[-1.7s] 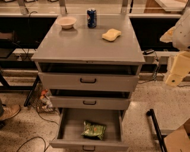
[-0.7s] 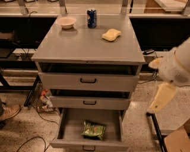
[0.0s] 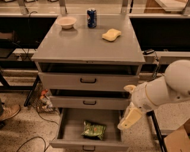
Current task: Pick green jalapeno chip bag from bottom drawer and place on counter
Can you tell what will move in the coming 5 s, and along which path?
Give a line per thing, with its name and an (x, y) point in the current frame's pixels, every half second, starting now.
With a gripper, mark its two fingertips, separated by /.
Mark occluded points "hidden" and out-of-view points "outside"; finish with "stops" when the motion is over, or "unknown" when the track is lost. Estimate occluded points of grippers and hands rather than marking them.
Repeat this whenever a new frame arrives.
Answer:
robot gripper with yellow fingers: (119, 127)/(124, 88) (117, 124)/(123, 85) (113, 125)/(121, 90) (106, 129)/(115, 98) (98, 132)/(106, 107) (96, 134)/(105, 110) (95, 137)/(105, 115) (95, 139)/(104, 119) (94, 136)/(104, 118) (92, 135)/(103, 119) (91, 136)/(100, 120)

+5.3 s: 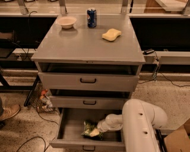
green jalapeno chip bag: (93, 130) (93, 131) (93, 130) (93, 128) (93, 126) (96, 123) (98, 119) (100, 113) (102, 107) (109, 93) (114, 72)
robot gripper with yellow fingers: (90, 135)/(96, 123) (91, 133)/(94, 126) (91, 131)/(94, 126) (92, 129)/(94, 124) (92, 128)/(94, 122) (95, 125)/(97, 118) (98, 122)/(100, 115) (100, 116)/(102, 108) (102, 110)/(104, 102) (110, 96)/(112, 87) (116, 76)/(118, 65)

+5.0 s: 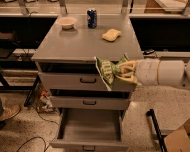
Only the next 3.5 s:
green jalapeno chip bag: (114, 72) (108, 58) (101, 45) (94, 36) (85, 37) (85, 44) (85, 46) (85, 46)
robot gripper with yellow fingers: (116, 76)/(118, 65) (109, 62)/(112, 52) (102, 47)/(105, 38) (94, 38)/(97, 30) (84, 39)/(88, 31) (82, 45)/(87, 28) (84, 54)/(92, 21) (91, 52)/(102, 19)

